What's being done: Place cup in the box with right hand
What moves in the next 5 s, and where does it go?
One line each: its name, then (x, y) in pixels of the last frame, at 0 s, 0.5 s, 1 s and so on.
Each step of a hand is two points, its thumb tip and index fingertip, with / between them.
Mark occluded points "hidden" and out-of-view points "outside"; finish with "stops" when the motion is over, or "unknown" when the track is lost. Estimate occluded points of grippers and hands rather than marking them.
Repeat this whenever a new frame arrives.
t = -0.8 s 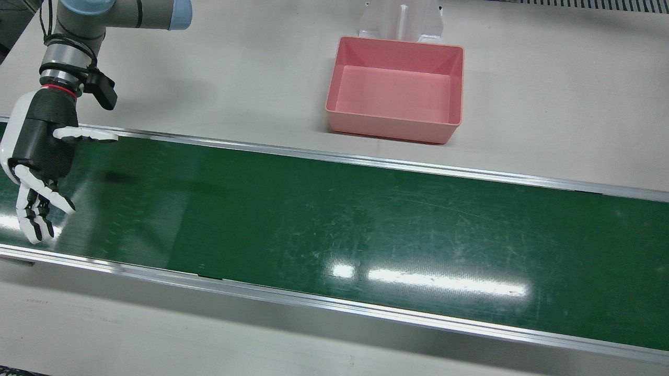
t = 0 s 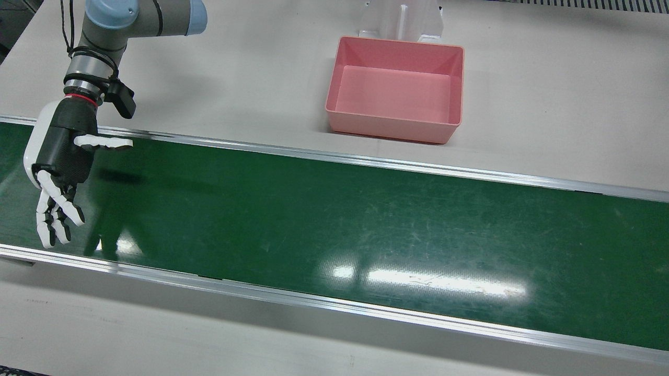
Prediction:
blue plastic cup: hidden hidden (656, 278) (622, 272) (555, 262) (487, 251) (419, 241) (351, 231) (283, 221) (222, 214) (160, 206)
five-fingered robot hand: (132, 143)/(82, 222) (133, 146)/(85, 226) (135, 148)/(89, 229) (134, 155)/(89, 233) (131, 166)/(86, 237) (131, 171)/(87, 239) (135, 169)/(91, 239) (139, 169)/(95, 239) (141, 170)/(98, 238) (143, 170)/(101, 239) (145, 170)/(103, 239)

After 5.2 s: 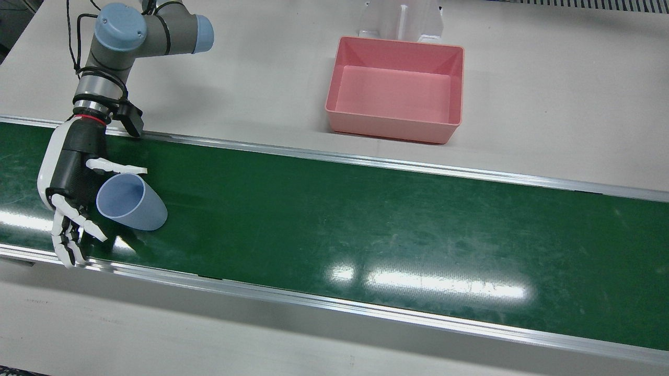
blue plastic cup: (132, 203) (121, 170) (110, 137) (106, 104) (228, 75) (349, 46) (356, 63) (363, 81) (371, 89) (381, 87) (391, 85)
five-fingered robot hand: (146, 170)/(104, 239) (146, 147)/(110, 205) (145, 123)/(115, 171) (149, 99)/(126, 136) (256, 64)/(250, 102) (363, 29)/(373, 68) (364, 18)/(374, 69) (364, 7)/(376, 70) (365, 1)/(376, 71) outside outside

